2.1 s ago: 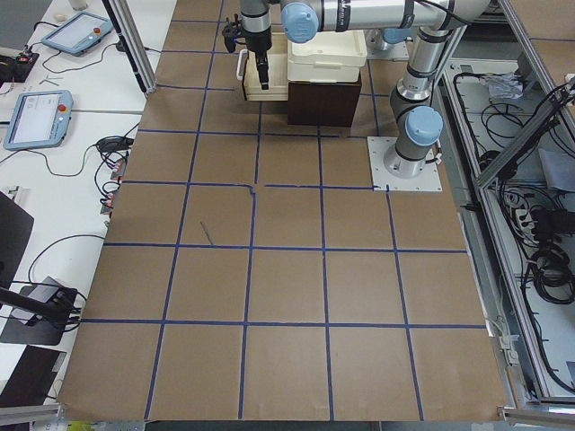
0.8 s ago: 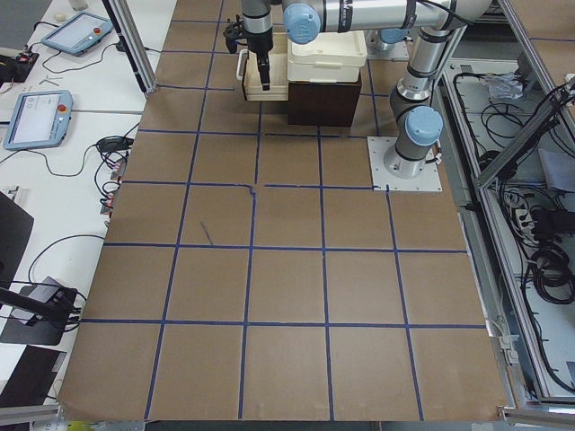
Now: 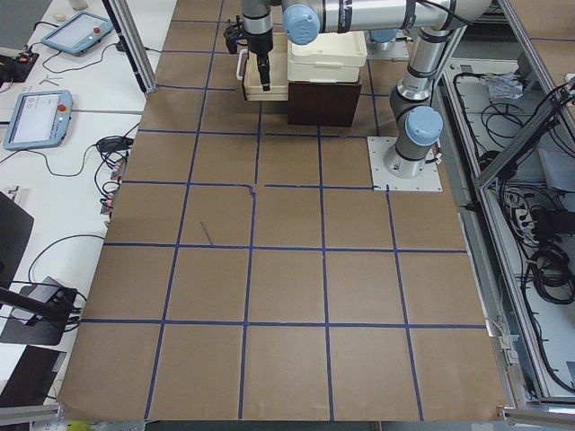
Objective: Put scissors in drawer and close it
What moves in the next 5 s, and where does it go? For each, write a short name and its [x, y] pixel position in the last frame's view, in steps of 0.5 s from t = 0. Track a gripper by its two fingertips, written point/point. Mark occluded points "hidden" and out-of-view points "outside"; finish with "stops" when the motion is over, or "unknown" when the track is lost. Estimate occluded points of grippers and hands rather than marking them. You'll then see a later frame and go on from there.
robot's right gripper: outside [272, 7]/[254, 4] [273, 17]/[255, 16] [275, 23]/[258, 22] [275, 24]/[259, 24] [274, 26]/[259, 26] [271, 26]/[261, 26] [269, 26]/[262, 25] [261, 14]/[254, 13] [253, 1]/outside [253, 8]/[245, 5]

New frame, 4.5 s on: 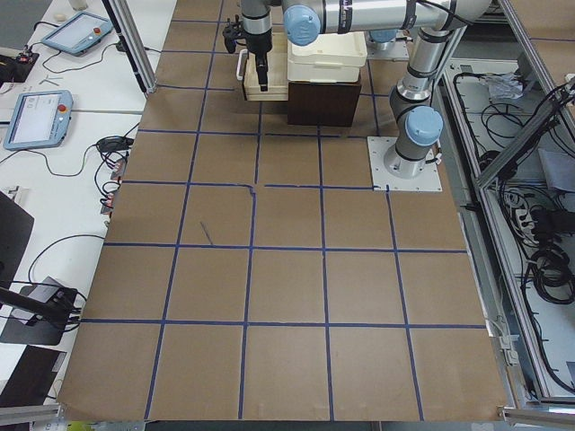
orange-handled scissors: hidden hidden hidden hidden [261, 58] [261, 61] [261, 64] [261, 68] [263, 70] stops
robot's right gripper: [253, 1]/outside [253, 8]/[245, 6] [265, 32]/[256, 31] [265, 42]/[256, 42] [267, 53]/[259, 53] [267, 58]/[259, 58] [268, 61]/[260, 60] [268, 64]/[260, 64] [271, 67]/[263, 67] stops

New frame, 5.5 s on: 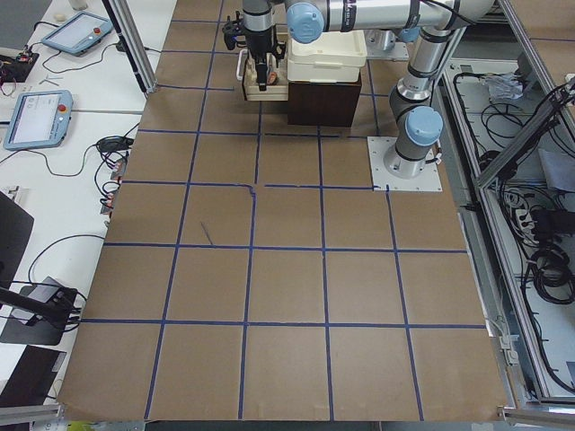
robot's left gripper: [263, 91]/[262, 73] [254, 91]/[253, 73] [239, 93]/[240, 74] [221, 107]/[220, 87] [228, 104]/[225, 85] [236, 99]/[233, 79] [235, 98]/[232, 78] [235, 99]/[232, 80] [237, 101]/[234, 81] [241, 100]/[238, 81] [245, 99]/[242, 80]
robot's right gripper: [276, 67]/[261, 66] [274, 50]/[255, 48] [259, 13]/[241, 7] outside outside outside outside outside stops

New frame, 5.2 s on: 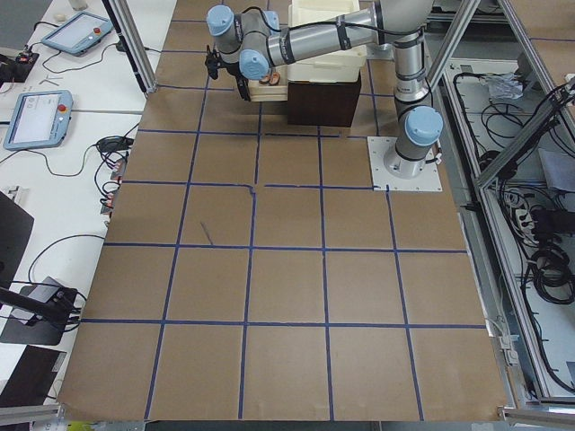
orange-handled scissors: [270, 71] [275, 71] [280, 71] [283, 71] hidden hidden hidden hidden hidden hidden hidden
wooden drawer with white handle: [270, 68] [275, 68] [280, 68] [286, 68] [293, 68] [301, 68] [306, 68] stops
robot's left gripper: [247, 99]/[244, 81] [254, 100]/[250, 82] [260, 99]/[255, 81] [268, 97]/[263, 79] [274, 99]/[268, 81] [281, 98]/[274, 81] [288, 97]/[281, 81] [290, 97]/[283, 81] [268, 95]/[262, 78] [238, 95]/[236, 77] [234, 95]/[232, 77]

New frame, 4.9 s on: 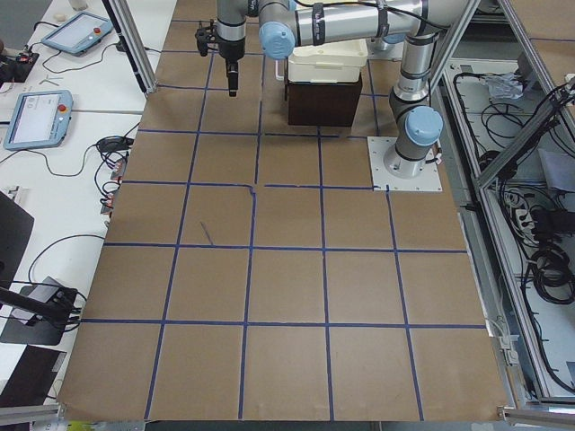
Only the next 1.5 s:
robot's left gripper: [233, 96]/[231, 78] [239, 89]/[237, 70] [242, 89]/[241, 70] [244, 90]/[242, 71]

